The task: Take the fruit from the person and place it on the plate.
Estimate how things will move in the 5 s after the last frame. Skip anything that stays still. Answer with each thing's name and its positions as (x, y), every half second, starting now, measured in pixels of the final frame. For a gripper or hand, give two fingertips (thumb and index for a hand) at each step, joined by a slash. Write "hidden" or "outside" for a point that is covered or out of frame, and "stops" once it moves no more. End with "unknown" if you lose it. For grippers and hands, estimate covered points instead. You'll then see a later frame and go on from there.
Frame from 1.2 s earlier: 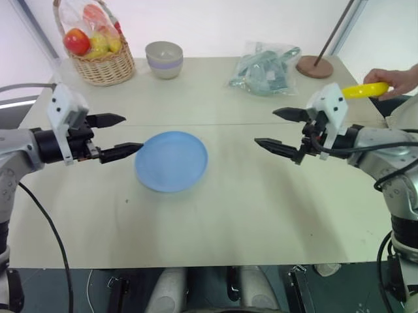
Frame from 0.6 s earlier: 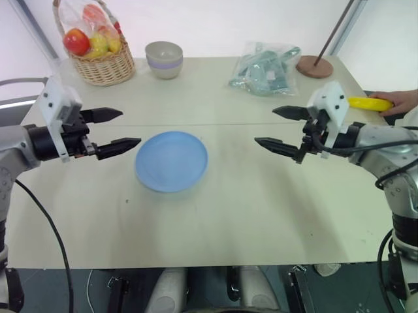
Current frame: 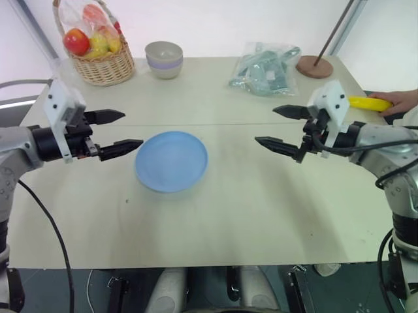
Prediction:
yellow banana: (365, 103) (325, 74) (267, 44) (273, 56) (278, 52) (278, 53) (256, 73) (196, 109) (168, 134) (160, 150) (158, 158)
left gripper: (125, 115)/(144, 141) (127, 114)/(146, 140) (129, 113)/(147, 140) (132, 113)/(150, 140) (133, 113)/(151, 139) (133, 111)/(151, 138) (127, 116)/(146, 142) (114, 134)/(133, 159) (113, 139)/(131, 163) (111, 145)/(128, 170) (108, 150)/(125, 175)
right gripper: (272, 110)/(255, 138) (273, 110)/(255, 138) (276, 99)/(256, 126) (275, 74)/(250, 98) (264, 64)/(243, 82) (261, 69)/(250, 79) (241, 92)/(233, 103) (188, 124)/(182, 134) (167, 148)/(160, 158) (165, 155)/(157, 169) (167, 151)/(161, 173)
human hand: (380, 114)/(368, 96) (342, 76)/(327, 59) (285, 32)/(262, 19) (289, 43)/(263, 34) (293, 38)/(266, 29) (309, 24)/(288, 21) (359, 74)/(348, 74) (374, 113)/(367, 114) stops

